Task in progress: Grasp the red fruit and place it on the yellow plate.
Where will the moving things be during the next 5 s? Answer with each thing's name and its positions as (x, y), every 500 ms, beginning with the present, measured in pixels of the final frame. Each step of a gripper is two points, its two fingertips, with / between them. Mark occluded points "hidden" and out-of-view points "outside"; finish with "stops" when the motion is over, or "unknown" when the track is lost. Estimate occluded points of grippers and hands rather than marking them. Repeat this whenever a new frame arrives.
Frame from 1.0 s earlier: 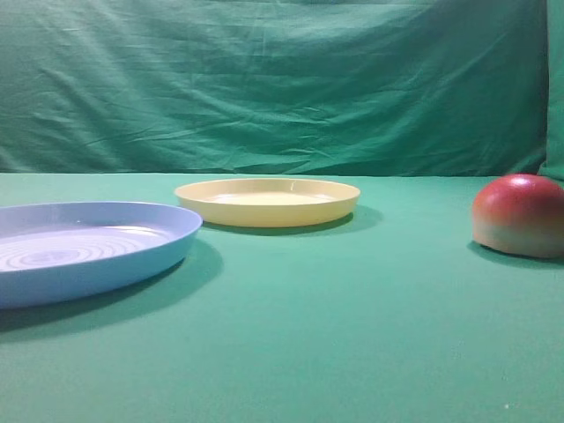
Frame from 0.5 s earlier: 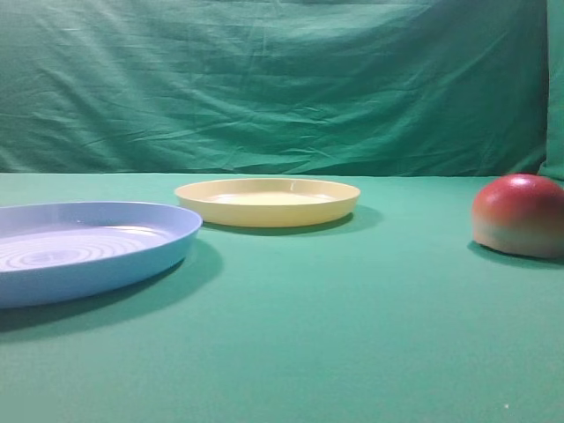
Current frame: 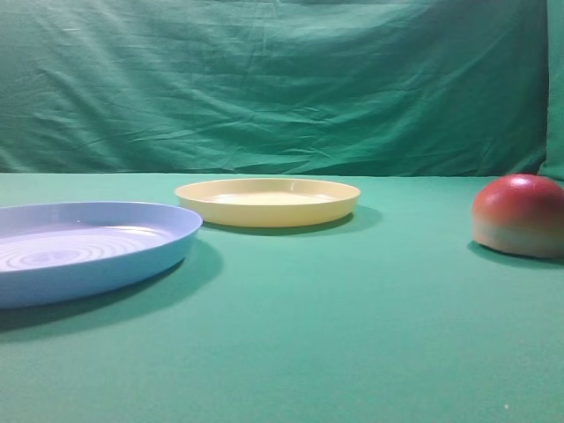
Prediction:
red fruit: (520, 216) (520, 216) (520, 216) (520, 216) (520, 216) (520, 216) (520, 216) (519, 214) (485, 164) (334, 88) (303, 114)
black robot gripper: outside outside outside outside outside outside outside (505, 224)/(531, 210) (475, 191)/(501, 177) (325, 111)/(353, 100) outside

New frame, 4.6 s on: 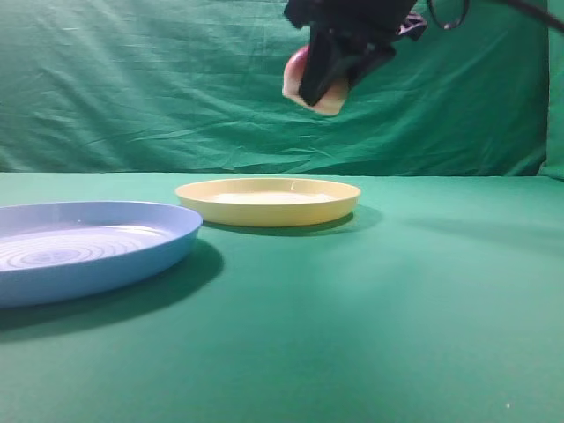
red fruit: (316, 79) (301, 119) (287, 158) (279, 180) stops

